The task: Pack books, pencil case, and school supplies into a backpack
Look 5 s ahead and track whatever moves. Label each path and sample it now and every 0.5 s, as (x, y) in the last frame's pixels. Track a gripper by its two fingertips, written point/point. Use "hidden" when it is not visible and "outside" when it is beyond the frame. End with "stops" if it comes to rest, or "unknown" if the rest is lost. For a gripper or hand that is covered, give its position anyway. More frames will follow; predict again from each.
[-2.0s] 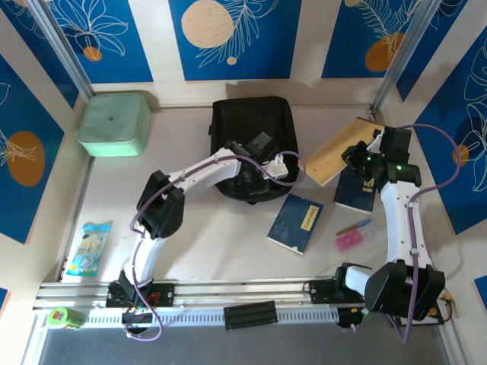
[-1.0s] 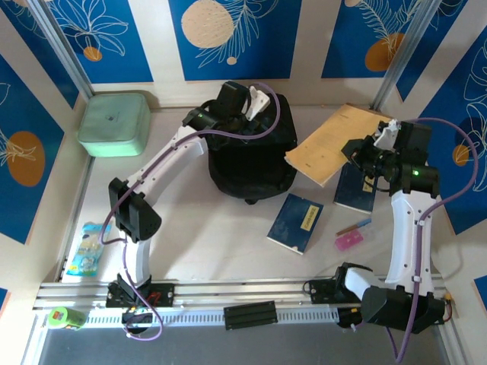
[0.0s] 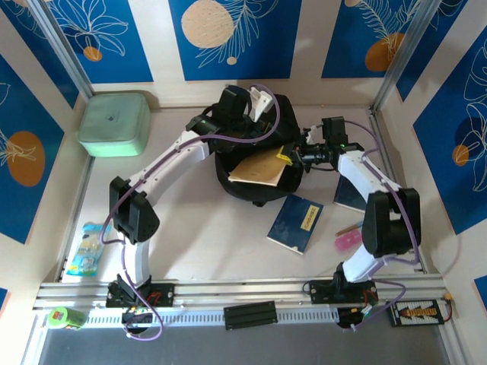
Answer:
black backpack: (257, 148) (258, 148) (256, 146) (261, 148) (255, 151) (238, 151) (235, 153) (236, 156) (237, 157) stops
large tan notebook: (263, 158) (256, 160) (250, 158) (265, 170) (261, 175) (253, 174) (252, 173) (252, 173) stops
left gripper: (256, 138)/(259, 138) (255, 136)/(258, 136) (254, 136)/(257, 136) (254, 142)/(257, 142) (253, 150)/(256, 150) (244, 163)/(247, 163) (245, 163)/(248, 162) (249, 158)/(252, 158) (252, 155)/(255, 154) (252, 154)/(255, 154) (248, 148)/(251, 148)
right gripper: (277, 155)/(279, 157) (270, 158)/(272, 160) (265, 158)/(266, 160) (282, 169)/(296, 184) (288, 170)/(302, 185) (283, 158)/(294, 168) (281, 164)/(290, 174) (279, 174)/(288, 185) (278, 182)/(286, 193) (277, 181)/(283, 191) (279, 177)/(282, 182)

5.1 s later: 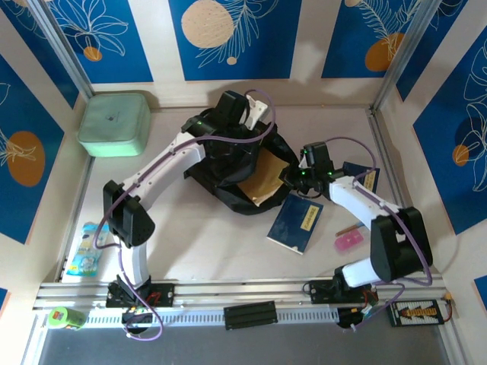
black backpack: (240, 160) (240, 159) (240, 159) (240, 160) (239, 158) (238, 151) (235, 148) (233, 147) (231, 152) (231, 158) (228, 161)
large tan notebook: (250, 169) (252, 162) (252, 158) (256, 162) (253, 162) (255, 151) (251, 149) (242, 152) (239, 157) (238, 162) hidden
left gripper: (247, 147)/(250, 146) (242, 144)/(245, 143) (242, 144)/(245, 143) (241, 144)/(244, 143) (240, 142)/(243, 141) (237, 131)/(240, 130) (230, 128)/(233, 127) (226, 130)/(229, 129) (228, 137)/(231, 137) (232, 146)/(235, 146) (226, 160)/(228, 161)
right gripper: (279, 176)/(282, 179) (280, 166)/(282, 169) (278, 161)/(280, 164) (284, 166)/(286, 169) (279, 162)/(281, 166) (276, 144)/(278, 147) (270, 138)/(272, 141) (259, 143)/(262, 146) (264, 152)/(271, 159) (272, 162)/(286, 174) (273, 184)/(290, 198)

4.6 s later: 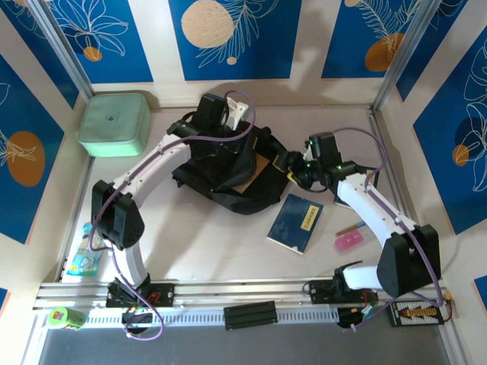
black backpack: (231, 160) (227, 161) (221, 156) (216, 152) stops
dark blue notebook: (295, 224) (295, 224) (295, 224) (295, 224) (295, 224) (294, 221) (294, 220) (293, 211) (271, 169) (246, 124) (230, 111)
left gripper: (233, 148)/(236, 148) (224, 163)/(226, 165) (216, 157)/(217, 160) (248, 168)/(247, 176) (283, 195)/(277, 206) (287, 204)/(277, 213) (285, 204)/(279, 213) (288, 201)/(285, 208) (267, 167)/(266, 171) (240, 128)/(242, 131) (224, 116)/(227, 118)
right gripper: (273, 163)/(288, 177) (273, 190)/(290, 203) (275, 204)/(293, 218) (291, 215)/(309, 230) (301, 226)/(315, 237) (300, 225)/(311, 235) (299, 224)/(308, 232) (296, 218)/(302, 225) (281, 185)/(288, 196) (264, 147)/(271, 164) (249, 122)/(249, 143)

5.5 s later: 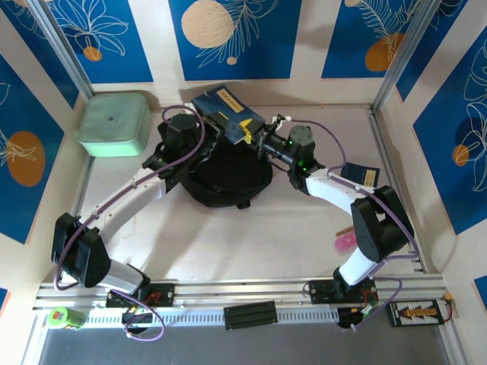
dark blue notebook: (228, 113) (272, 135) (285, 147) (290, 157) (281, 163) (250, 162) (227, 150) (227, 153) hidden hidden hidden
dark blue notebook: (357, 187) (357, 187) (357, 187) (357, 187) (357, 187) (357, 187) (357, 187) (357, 187) (357, 187) (346, 191) (325, 197)
left gripper: (222, 116)/(224, 118) (240, 150)/(235, 162) (238, 160)/(235, 168) (231, 163)/(232, 165) (226, 162)/(229, 160) (224, 154)/(228, 152) (224, 154)/(227, 153) (220, 164)/(223, 162) (236, 171)/(226, 183) (251, 157)/(244, 171) (281, 171)/(274, 183)
right gripper: (240, 124)/(244, 135) (278, 142)/(281, 147) (290, 153)/(292, 157) (294, 163)/(296, 166) (286, 167)/(288, 170) (258, 163)/(261, 166) (239, 150)/(243, 157) (277, 141)/(289, 154) (327, 156)/(343, 174) (326, 166)/(342, 189) (323, 173)/(339, 195)

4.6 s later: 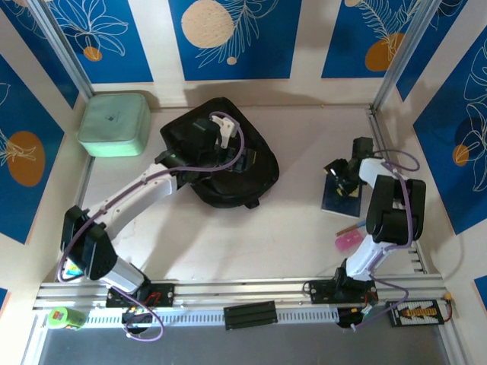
dark blue notebook: (343, 192) (320, 198) (306, 202) (301, 203) (297, 202) (303, 197) (309, 191) (309, 169) (268, 158) (254, 153) (246, 131)
left gripper: (254, 153)/(248, 167) (288, 176)/(281, 187) (308, 195)/(300, 204) (301, 201)/(293, 209) (291, 198)/(283, 206) (293, 196)/(285, 205) (296, 194)/(288, 203) (290, 160)/(285, 172) (266, 138)/(262, 150) (253, 137)/(252, 142) (238, 119)/(240, 122)
right gripper: (324, 168)/(339, 192) (323, 174)/(339, 196) (320, 183)/(334, 205) (310, 197)/(322, 216) (303, 204)/(315, 216) (308, 198)/(316, 206) (313, 192)/(318, 197) (314, 174)/(316, 177) (278, 162)/(280, 165) (272, 158)/(276, 165) (263, 146)/(268, 166)

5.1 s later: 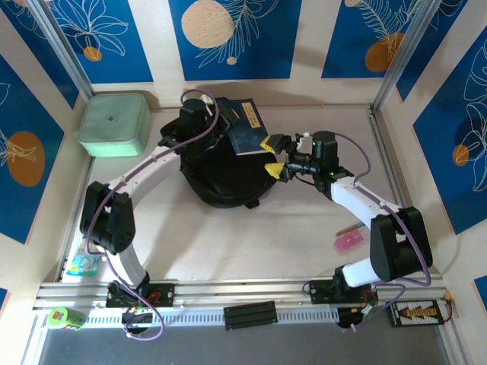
dark blue notebook: (244, 126) (248, 130) (252, 133) (283, 139) (308, 158) (306, 163) (316, 165) (275, 161) (242, 157) (230, 151) (232, 154)
left gripper: (235, 114)/(237, 117) (232, 116)/(232, 125) (229, 118)/(227, 134) (231, 141)/(223, 157) (255, 197)/(243, 206) (240, 191)/(234, 195) (230, 179)/(233, 177) (232, 169)/(235, 167) (233, 163)/(236, 162) stops
right gripper: (261, 144)/(266, 166) (261, 142)/(265, 158) (261, 141)/(264, 149) (288, 146)/(290, 150) (311, 163)/(314, 167) (310, 167)/(312, 170) (319, 172)/(321, 175) (283, 165)/(285, 168) (251, 158)/(253, 161) (237, 151)/(243, 160) (269, 157)/(275, 169)

